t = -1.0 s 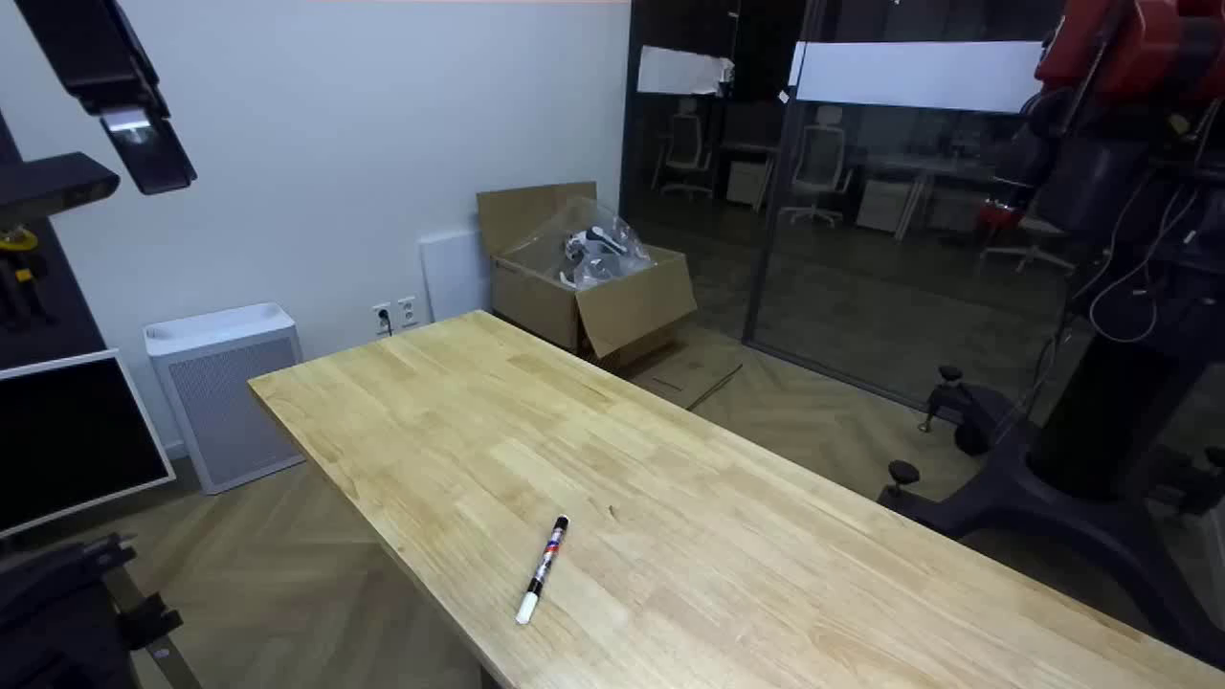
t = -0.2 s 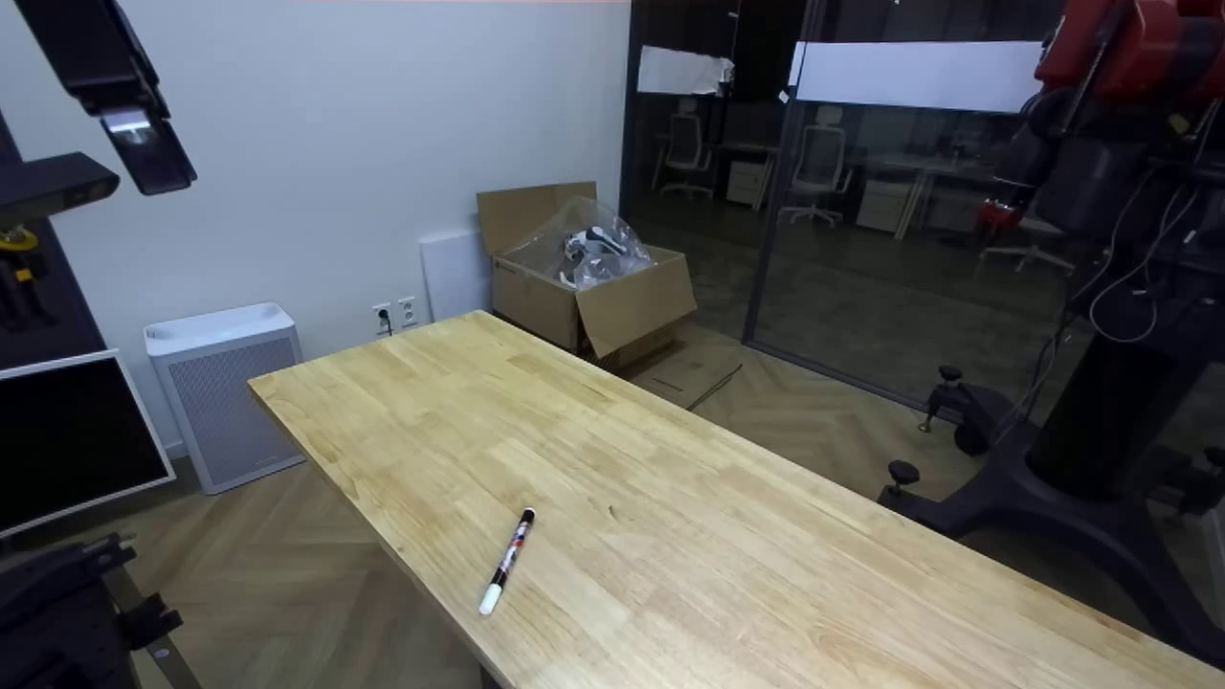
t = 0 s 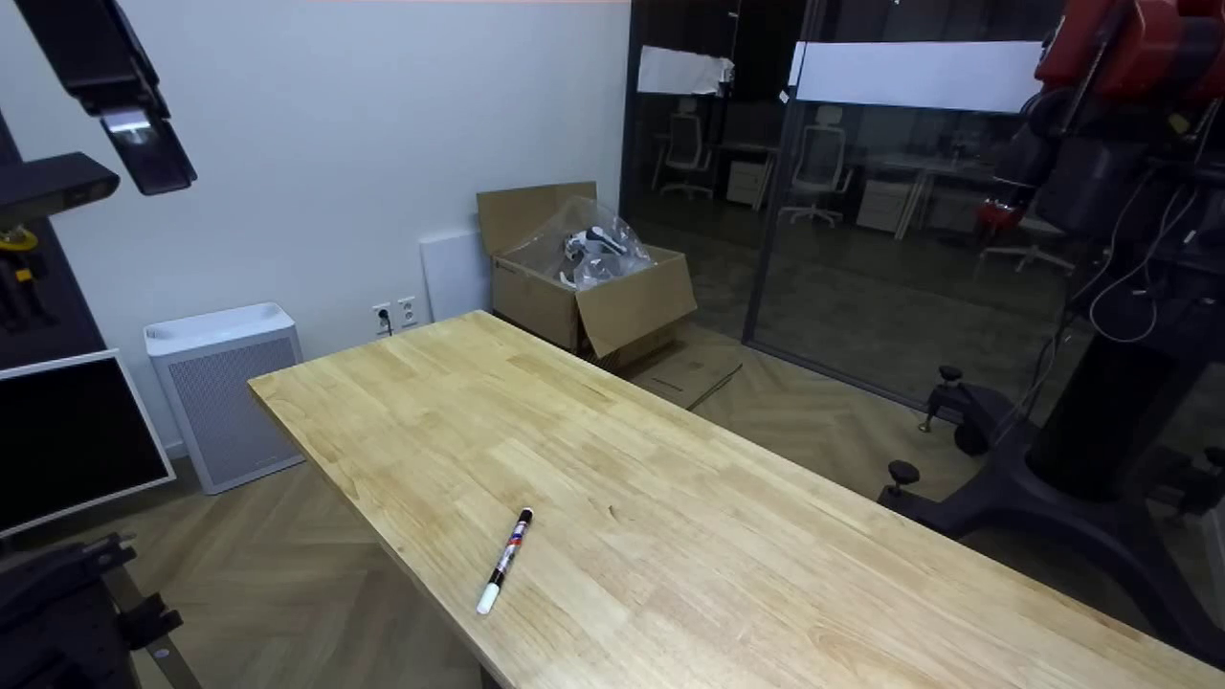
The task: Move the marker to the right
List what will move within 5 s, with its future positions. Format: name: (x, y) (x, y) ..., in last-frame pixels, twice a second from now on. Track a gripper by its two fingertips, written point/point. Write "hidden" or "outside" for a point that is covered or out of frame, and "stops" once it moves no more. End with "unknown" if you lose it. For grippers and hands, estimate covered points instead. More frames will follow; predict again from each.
black marker with white cap: (505, 561) (523, 565) stops
gripper: (172, 183)/(181, 177) (295, 255)/(244, 244) (427, 385)/(334, 362) (447, 405)/(351, 384) (532, 418)/(437, 428) (546, 474)/(459, 480) (569, 470)/(488, 471) (576, 510)/(503, 501) (575, 538)/(506, 527) (573, 551)/(522, 540) (564, 543)/(546, 540)

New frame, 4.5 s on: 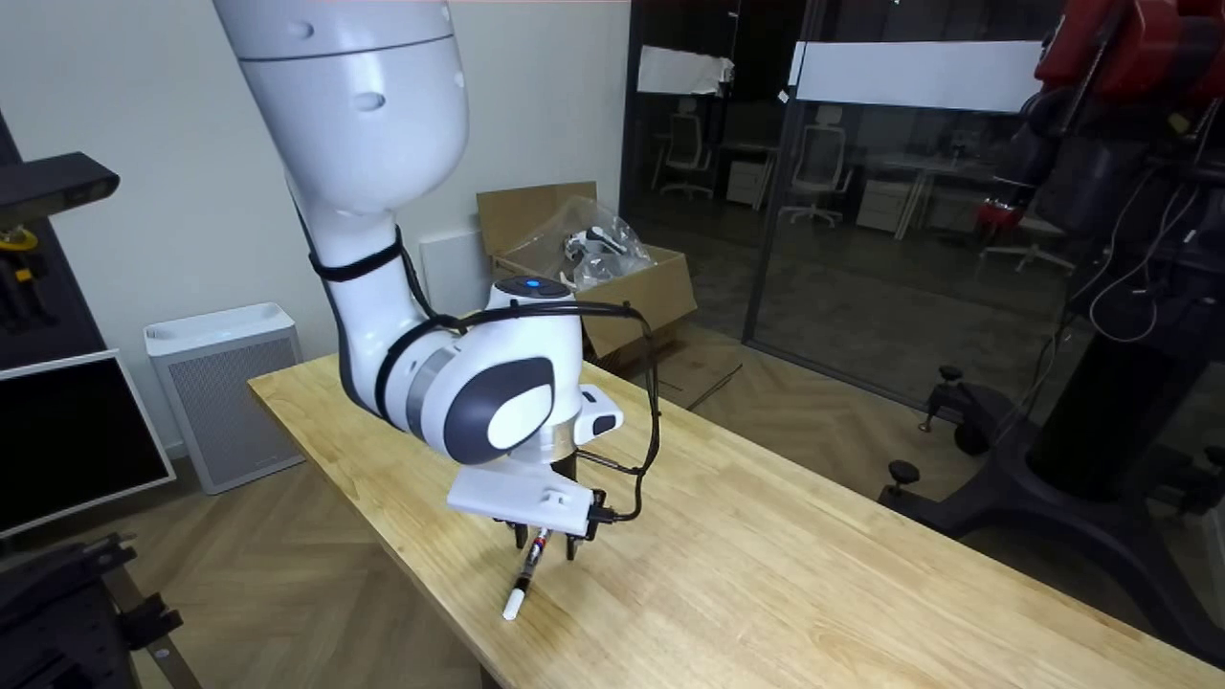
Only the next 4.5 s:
black marker with white cap: (530, 566) (530, 566) (529, 566) (530, 565) (540, 555) (550, 545) (561, 538) (574, 537) (588, 536) (597, 536)
gripper: (572, 551)/(524, 541) (562, 543)/(547, 540) (555, 542)/(542, 540) (545, 541)/(532, 539) (547, 541)/(534, 539) (556, 530)/(543, 526) (593, 520)/(583, 514) (623, 533)/(615, 525) (642, 523)/(617, 498) (626, 493)/(590, 458)

